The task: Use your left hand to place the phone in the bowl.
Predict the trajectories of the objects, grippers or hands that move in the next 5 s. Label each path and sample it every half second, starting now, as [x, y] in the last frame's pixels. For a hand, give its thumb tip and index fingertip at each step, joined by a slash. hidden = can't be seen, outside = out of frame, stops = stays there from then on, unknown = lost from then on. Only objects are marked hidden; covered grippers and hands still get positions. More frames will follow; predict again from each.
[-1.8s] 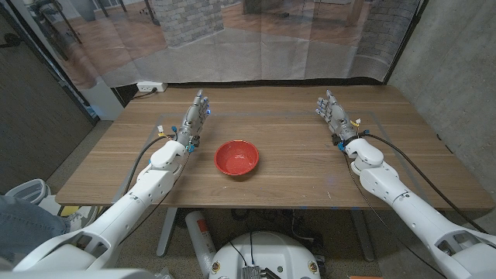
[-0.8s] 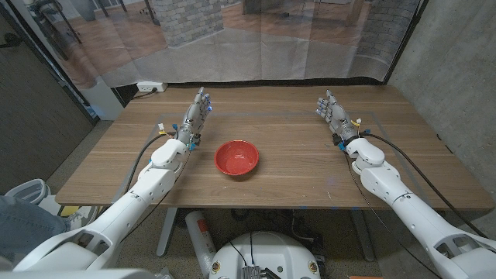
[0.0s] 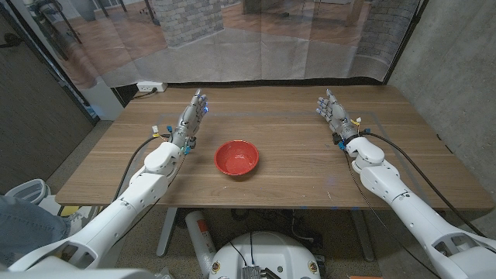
left robot hand: [199, 89]/[205, 95] [194, 91]/[200, 97] [190, 93]/[197, 98] [185, 94]/[193, 98] [180, 96]/[187, 99] [173, 98]/[182, 100] [166, 98]/[176, 100] [159, 101]/[169, 101] [152, 106]/[161, 105] [146, 112]/[154, 110] [142, 117]/[147, 113]

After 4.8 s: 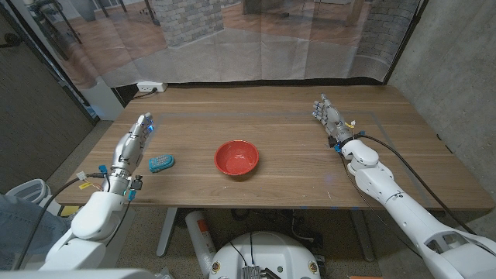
left robot hand: [143, 116]/[149, 113] [142, 117]/[145, 113] [142, 118]/[140, 113] [141, 118]/[136, 113] [140, 119]/[130, 112] [148, 122]/[132, 112] [155, 124]/[133, 112] [163, 132]/[136, 112] [165, 138]/[137, 114] [162, 140]/[136, 117] [161, 143]/[137, 119]

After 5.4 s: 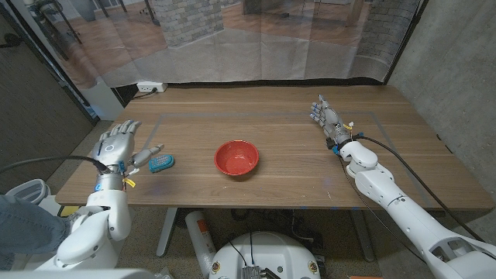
left robot hand: [164, 146]/[141, 122] [167, 150]/[147, 128] [175, 154]/[158, 132] [180, 158]/[163, 140] [177, 160]/[162, 142] [173, 161]/[160, 144] [176, 162]/[163, 147] [179, 166]/[165, 151] [179, 167]/[166, 153] [177, 166]/[166, 154] [173, 165]/[166, 156]

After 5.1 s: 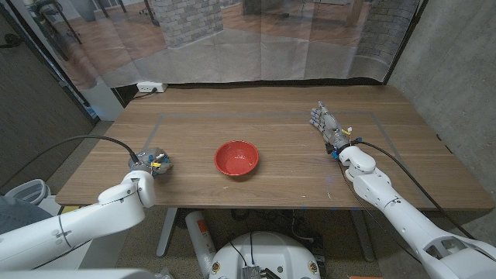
blue toy phone: [160, 164] [157, 165] [157, 165] [158, 167] [157, 161] [157, 157] [159, 152] [166, 146] [174, 141] [182, 137] [192, 135]
left robot hand: [172, 165]/[166, 157] [170, 164]/[165, 157] [171, 163]/[165, 157] [171, 158]/[167, 154] [171, 152]/[166, 149] [171, 146]/[168, 144] [173, 141]/[171, 138] [181, 136]/[177, 132] [189, 131]/[185, 127] [198, 127]/[194, 124] [208, 126]/[204, 122]

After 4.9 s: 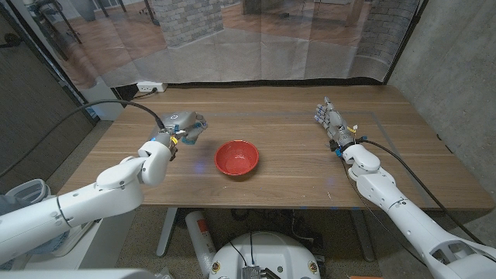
blue toy phone: [190, 135] [198, 134] [206, 134] [214, 136] [222, 137] [226, 142] [230, 147] [230, 150] [231, 153] [235, 157] [235, 158]
left robot hand: [206, 126]/[202, 122] [215, 126]/[211, 122] [224, 127]/[220, 123] [232, 130]/[228, 126] [241, 133]/[237, 129] [245, 138]/[241, 135] [249, 143]/[246, 140] [248, 147]/[245, 144] [248, 150]/[245, 146] [251, 154]/[248, 150] [250, 157]/[248, 150]

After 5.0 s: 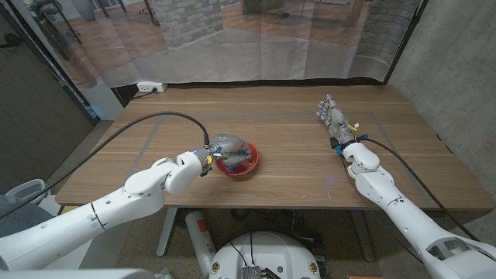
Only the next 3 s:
left robot hand: [250, 157]/[248, 150] [249, 162]/[249, 151] [245, 164]/[249, 152] [243, 159]/[249, 150] [241, 153]/[248, 146] [243, 142]/[246, 135] [239, 131]/[243, 126]

